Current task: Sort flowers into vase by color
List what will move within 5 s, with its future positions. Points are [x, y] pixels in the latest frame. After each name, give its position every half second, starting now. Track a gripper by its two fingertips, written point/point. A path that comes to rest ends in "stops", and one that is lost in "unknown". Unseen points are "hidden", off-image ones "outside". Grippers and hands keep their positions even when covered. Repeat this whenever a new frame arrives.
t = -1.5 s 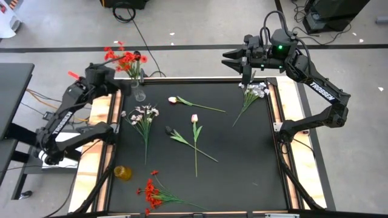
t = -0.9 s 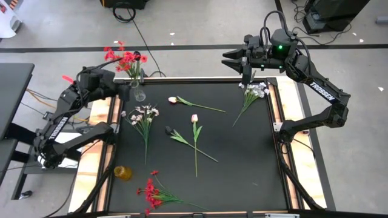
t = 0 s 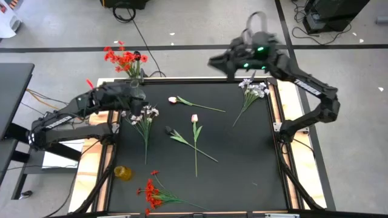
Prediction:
black tulip: [186, 142] [186, 142] [186, 142] [186, 142] [186, 142] [185, 143] [184, 116] [183, 93] [182, 93] [182, 98] [181, 97]
robot's left gripper: [144, 101]/[148, 104] [153, 116]/[156, 118] [154, 124]/[157, 127] [155, 124]/[157, 129] [155, 124]/[157, 128] [155, 124]/[157, 128] [156, 110]/[158, 113] [165, 98]/[167, 106] [178, 96]/[179, 106] [187, 93]/[188, 101] [188, 98]/[188, 98]
robot's right gripper: [208, 64]/[209, 60] [190, 111]/[192, 106] [181, 137]/[183, 133] [183, 146]/[185, 141] [186, 147]/[188, 142] [187, 147]/[187, 147] [181, 120]/[181, 120] [184, 93]/[184, 93] [185, 101]/[185, 101] stops

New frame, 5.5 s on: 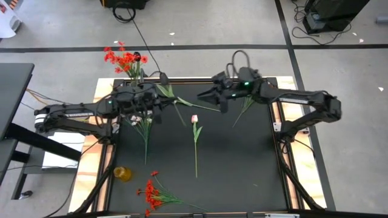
black tulip: [170, 96] [163, 93] [160, 92] [149, 88] [134, 81] [122, 75] [118, 68] [120, 67] [125, 70] [129, 71] [133, 72]
robot's left gripper: [175, 97]/[175, 98] [168, 93]/[168, 93] [166, 97]/[166, 97] [153, 88]/[154, 88] [142, 84]/[142, 84] [118, 75]/[119, 75] [121, 67]/[121, 67] [123, 64]/[123, 64] [123, 69]/[125, 70] [127, 75]/[134, 75] [128, 81]/[137, 84]
robot's right gripper: [198, 99]/[197, 96] [226, 82]/[226, 79] [240, 86]/[240, 80] [237, 87]/[237, 81] stops

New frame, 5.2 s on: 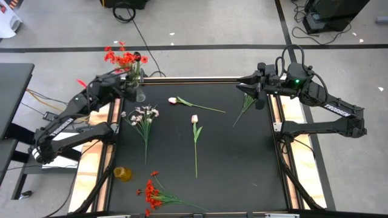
red flower bunch: [161, 196] [161, 196] [161, 196] [161, 196] [161, 196] [161, 196] [161, 196] [161, 196] [161, 196] [161, 191] [163, 180]
robot's left gripper: [124, 82]/[133, 86] [120, 99]/[128, 102] [126, 106]/[132, 109] [142, 122]/[147, 124] [152, 140]/[155, 142] [155, 155]/[157, 158] [148, 175]/[146, 180] [149, 181]/[146, 187] stops
robot's right gripper: [236, 86]/[237, 80] [236, 86]/[237, 80] [238, 85]/[238, 80] [237, 84]/[237, 79] [227, 76]/[228, 73] [193, 129]/[194, 126] [185, 171]/[187, 168] [178, 197]/[178, 190] [165, 209]/[164, 199] [173, 212]/[171, 195] [172, 200]/[172, 193]

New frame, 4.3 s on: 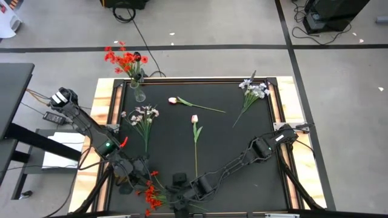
red flower bunch: [161, 196] [162, 185] [164, 174] [164, 160] [159, 135] [150, 133] [143, 134] [140, 130] [137, 125] [135, 122] [131, 117]
robot's left gripper: [150, 180]/[147, 186] [150, 179]/[148, 185] [150, 179]/[148, 185] [150, 173]/[148, 178] [157, 159]/[155, 167] [152, 141]/[146, 157] [154, 136]/[151, 146] [153, 139]/[153, 139] [144, 126]/[144, 127] [145, 127]/[145, 128] [140, 119]/[140, 120]
robot's right gripper: [169, 211]/[168, 195] [173, 206]/[172, 193] [172, 192]/[172, 191] [174, 165]/[174, 165] [171, 144]/[171, 144] [161, 145]/[161, 144] [157, 145]/[157, 145] [155, 143]/[157, 138] [162, 134]/[166, 127] [185, 122]/[188, 116] [230, 100]/[233, 95]

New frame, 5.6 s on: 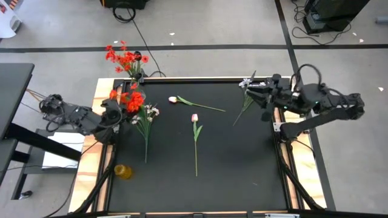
red flower bunch: [130, 104] [130, 90] [121, 78] [113, 71] [111, 67] [112, 65] [115, 67] [119, 68] [122, 72] stops
robot's left gripper: [141, 108]/[141, 108] [140, 94]/[140, 94] [132, 84]/[132, 84] [106, 71]/[106, 71] [115, 68]/[115, 68] [116, 69]/[116, 69] [119, 67]/[119, 67] [121, 72]/[122, 72] [123, 80]/[132, 82] [117, 96]/[131, 101] [120, 111]/[133, 113]
robot's right gripper: [246, 92]/[248, 88] [264, 85]/[265, 81] [268, 83]/[269, 79] stops

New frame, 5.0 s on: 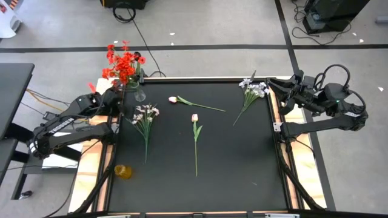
pale blue flower bunch: [251, 97] [251, 97] [251, 97] [251, 97] [251, 97] [251, 97] [251, 97] [250, 98] [250, 99] [245, 96] [222, 93]
robot's left gripper: [120, 111]/[133, 113] [132, 117]/[145, 119] [146, 127]/[158, 129] [168, 134]/[178, 137] [178, 135]/[185, 141] [173, 143]/[180, 152] [171, 143]/[178, 153] [171, 137]/[178, 146] [171, 135]/[179, 143] stops
robot's right gripper: [267, 83]/[269, 79] [267, 83]/[269, 79] [267, 83]/[269, 79] [267, 83]/[269, 79] [276, 73]/[276, 71] [251, 80]/[251, 80] [221, 120]/[224, 120] [245, 106]/[250, 107] [246, 106]/[250, 107] [243, 102]/[245, 102] [226, 103]/[226, 103]

